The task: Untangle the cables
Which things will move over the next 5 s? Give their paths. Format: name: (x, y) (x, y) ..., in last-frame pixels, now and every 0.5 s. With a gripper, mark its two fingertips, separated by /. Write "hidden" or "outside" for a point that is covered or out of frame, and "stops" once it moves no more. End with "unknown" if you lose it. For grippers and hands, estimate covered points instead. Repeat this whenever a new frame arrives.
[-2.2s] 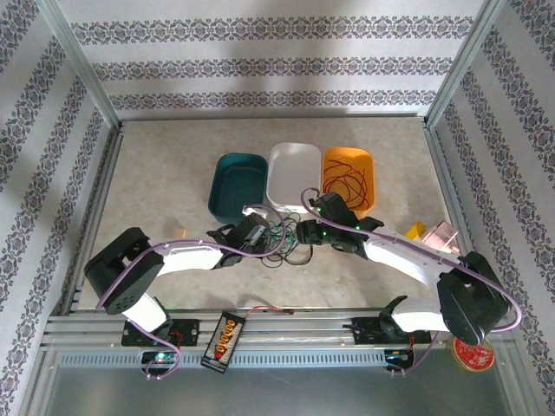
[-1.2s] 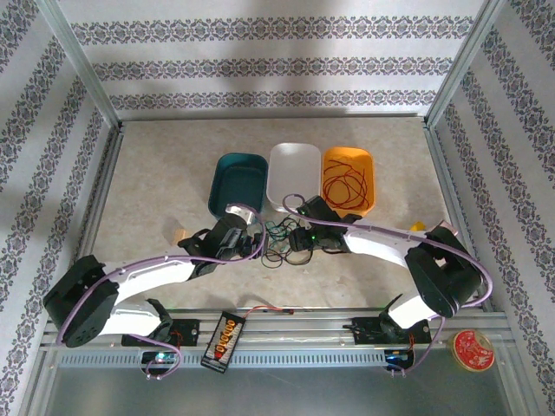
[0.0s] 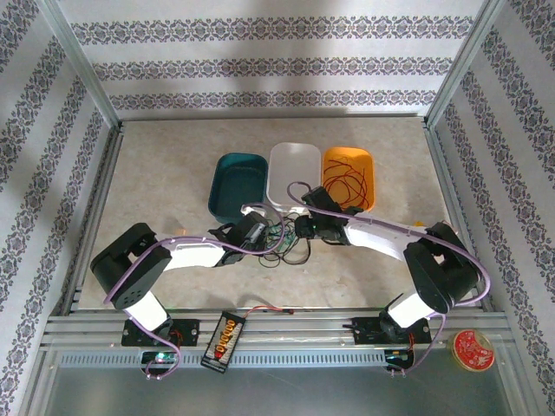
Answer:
black cable: (290, 244) (290, 244) (290, 244) (290, 244) (297, 242) (306, 240) (342, 233) (374, 226) (395, 203) (372, 139) (318, 137)
green cable: (281, 235) (280, 233) (279, 233) (278, 232) (280, 232) (281, 231) (288, 231) (291, 229) (281, 229) stops
robot's left gripper: (256, 237)/(262, 238) (259, 236)/(259, 236) (259, 235)/(259, 235) (259, 235)/(259, 235) (259, 235)/(259, 235) (259, 235)/(259, 235) (258, 235)/(259, 235) (245, 235)/(245, 235) (235, 239)/(235, 239) (245, 239)/(245, 239) (246, 239)/(246, 239)
robot's right gripper: (300, 228)/(312, 227) (295, 231)/(306, 231) (302, 234)/(315, 234) (298, 252)/(310, 249) (310, 255)/(313, 254) (347, 233)/(347, 233) (393, 229)/(393, 229) (434, 220)/(434, 220) (441, 192)/(441, 192) (413, 109)/(413, 109) (332, 96)/(332, 96)

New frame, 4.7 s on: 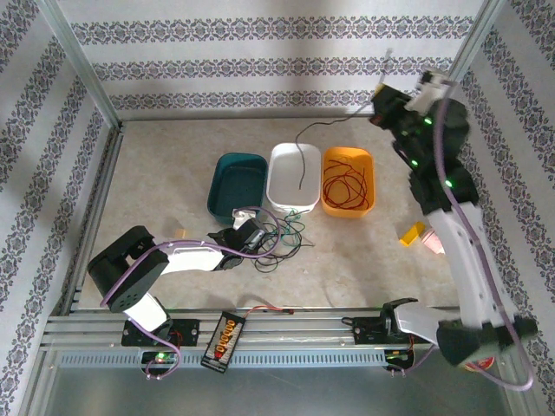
black cable: (339, 123) (304, 146) (293, 185) (297, 184) (297, 183) stops
robot's right gripper: (380, 88)/(380, 88) (323, 111)/(323, 111) (310, 176)/(310, 176) (304, 182)/(318, 183) (291, 205)/(306, 204) (293, 241)/(305, 237) (302, 239)/(311, 238) (310, 235)/(319, 234) (305, 242)/(314, 241) (300, 240)/(308, 239) (300, 237)/(305, 236)

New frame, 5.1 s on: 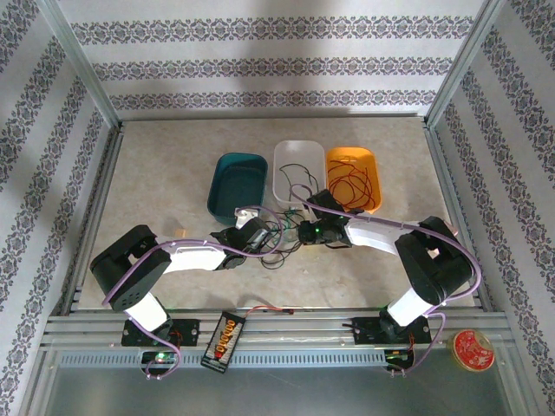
black cable: (284, 240) (299, 239) (315, 240) (331, 240) (346, 238) (360, 233) (373, 229) (384, 225) (379, 223) (373, 221) (368, 218)
black cable: (282, 240) (292, 238) (303, 238) (313, 238) (318, 238) (316, 239) stops
black cable: (279, 240) (289, 238) (296, 237) (303, 236) stops
green cable: (286, 227) (294, 227) (300, 229) (307, 232) (309, 232) (305, 231) (303, 230) (308, 231) stops
robot's left gripper: (249, 237)/(249, 237) (250, 237)/(250, 237) (250, 236)/(250, 237) (250, 237)/(250, 237) (243, 236)/(244, 236) (230, 235)/(230, 235) (215, 237)/(215, 237) (205, 240)/(205, 240) (248, 231)/(255, 232) (300, 227)/(318, 241) (306, 236)/(306, 236)
robot's right gripper: (302, 236)/(305, 235) (325, 230)/(325, 230) (362, 234)/(362, 234) (385, 239)/(385, 239) (407, 230)/(407, 230) (443, 229)/(443, 229) (458, 219)/(458, 219) (472, 218)/(472, 218) (436, 201)/(436, 201) (417, 198)/(417, 198) (426, 197)/(426, 197)

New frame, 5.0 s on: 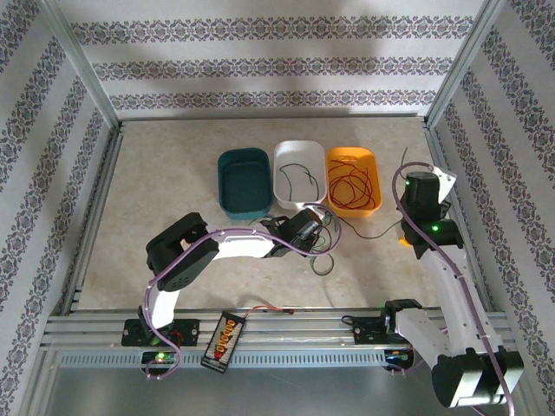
black cable: (368, 218) (391, 220) (414, 221) (371, 175) (328, 130) (302, 171) (298, 177) stops
black cable: (315, 243) (293, 240) (271, 238) (273, 238) (275, 238) (275, 238) (275, 238) (275, 238) (276, 238) (283, 238) (295, 238)
black cable: (304, 237) (286, 237) (268, 236) (270, 236) (272, 237) stops
green cable: (310, 231) (294, 234) (278, 237) (280, 237) (281, 237) (281, 237) (281, 237) (281, 237) (281, 237) (284, 236) (289, 233)
robot's left gripper: (306, 236)/(306, 236) (272, 240)/(272, 240) (255, 228)/(255, 228) (264, 227)/(264, 227) (258, 227)/(258, 227) stops
robot's right gripper: (426, 197)/(426, 197) (466, 207)/(466, 207) (467, 207)/(467, 207) (448, 144)/(448, 144) (374, 101)/(374, 101) (320, 168)/(320, 168) (310, 177)/(323, 178) (300, 202)/(315, 201) (287, 238)/(297, 236) (284, 232)/(293, 231) (304, 230)/(304, 230)

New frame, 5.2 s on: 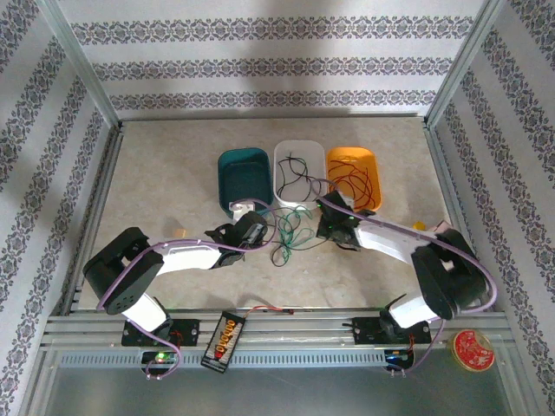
black cable: (299, 237) (335, 232) (371, 227) (384, 204) (364, 152) (321, 165) (301, 178) stops
robot's left gripper: (252, 229)/(252, 229) (247, 230)/(247, 230) (241, 231)/(241, 231) (240, 231)/(240, 231) (242, 230)/(242, 230) (245, 229)/(245, 229) (245, 229)/(245, 229) (246, 230)/(246, 230) (247, 229)/(247, 229) (248, 230)/(248, 230) (261, 224)/(261, 224)
robot's right gripper: (329, 230)/(329, 230) (385, 233)/(385, 233) (436, 236)/(436, 236) (432, 193)/(432, 193) (402, 117)/(402, 117) (334, 115)/(334, 115) (311, 176)/(317, 177) (308, 162)/(320, 164) (309, 178)/(316, 179) (306, 186)/(310, 186) (291, 207)/(303, 205)

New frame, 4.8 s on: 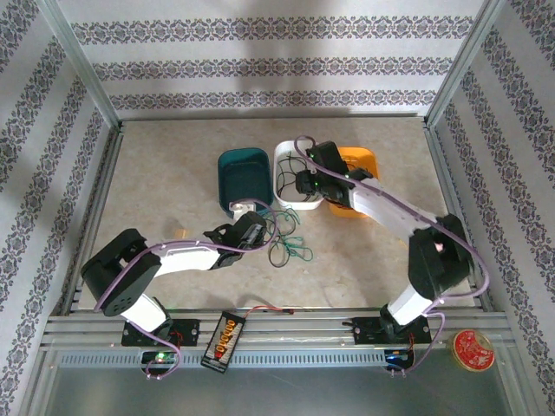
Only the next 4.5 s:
black cable: (276, 237) (272, 235) (272, 209) (272, 183) (279, 169) (276, 163) (282, 159) (298, 130) (299, 161) (300, 175)
green cable: (289, 235) (289, 235) (290, 233) (291, 231) (297, 231) stops
robot's left gripper: (253, 229)/(253, 229) (264, 216)/(264, 216) (258, 193)/(258, 193) (253, 173)/(253, 173) (253, 156)/(253, 156) (246, 144)/(246, 144) (249, 142)/(249, 142) (278, 103)/(278, 103) (288, 143)/(288, 143) (289, 164)/(289, 164)
robot's right gripper: (301, 182)/(311, 182) (286, 244)/(297, 241) (291, 248)/(302, 245) (299, 244)/(310, 243) (304, 241)/(315, 241) (307, 239)/(318, 241) (312, 238)/(323, 240) (337, 214)/(350, 218) (341, 218)/(354, 222) (340, 219)/(353, 223)

